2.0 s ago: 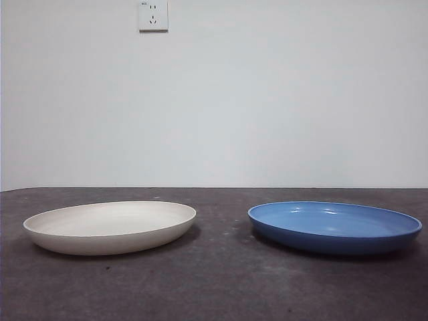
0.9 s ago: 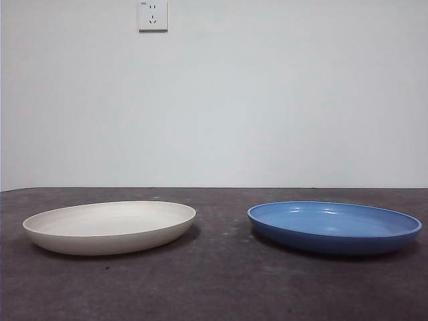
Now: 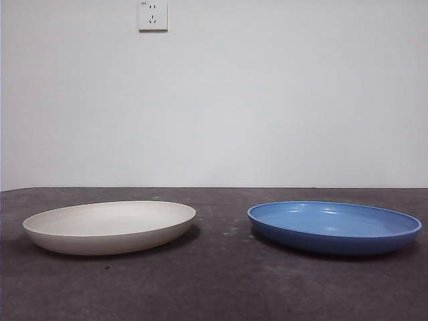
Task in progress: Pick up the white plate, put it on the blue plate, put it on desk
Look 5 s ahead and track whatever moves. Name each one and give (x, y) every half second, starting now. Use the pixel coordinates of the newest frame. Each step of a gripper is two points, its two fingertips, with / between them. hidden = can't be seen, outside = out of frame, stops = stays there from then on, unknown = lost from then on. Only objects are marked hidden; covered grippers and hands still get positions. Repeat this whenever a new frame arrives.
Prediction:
white plate: (110, 228) (110, 228) (110, 228) (110, 228) (110, 228) (110, 228) (110, 228) (110, 228) (108, 228) (108, 227) (146, 163)
left gripper: outside outside outside outside (3, 107)/(45, 95) (8, 173)/(63, 161) (11, 219)/(67, 212) (18, 229)/(54, 224) (24, 225)/(38, 228) (27, 220)/(41, 225) (68, 158)/(80, 160)

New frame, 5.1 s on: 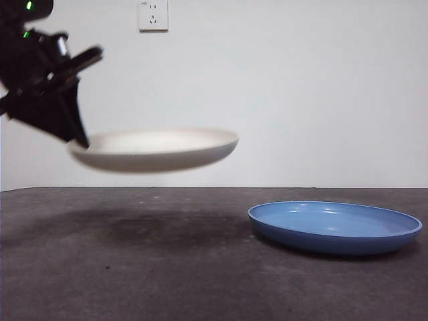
white plate: (153, 150) (227, 103) (301, 145) (328, 195) (332, 217) stops
left gripper: (76, 145)/(88, 147) (151, 101)/(160, 103) (220, 143)/(228, 144) (245, 183)/(254, 184) (241, 210)/(272, 203) (227, 116)/(265, 100) outside outside outside outside outside

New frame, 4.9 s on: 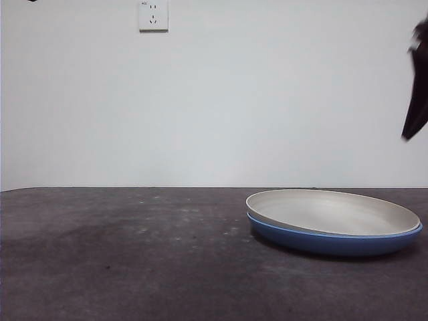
white plate: (332, 217) (332, 217) (331, 217) (325, 207) (303, 180) (259, 144) (219, 181) (212, 209) (212, 215) stops
blue plate: (334, 228) (334, 228) (333, 228) (327, 217) (304, 189) (260, 153) (220, 189) (214, 219) (213, 223) stops
right gripper: (405, 140)/(427, 156) (384, 201)/(424, 217) (389, 223)/(417, 227) (390, 210)/(408, 209) (367, 179)/(384, 178) (323, 146)/(339, 146) (284, 182)/(298, 181) (278, 212)/(292, 212) (268, 211)/(296, 223) (272, 155)/(304, 172) (305, 70)/(339, 95)

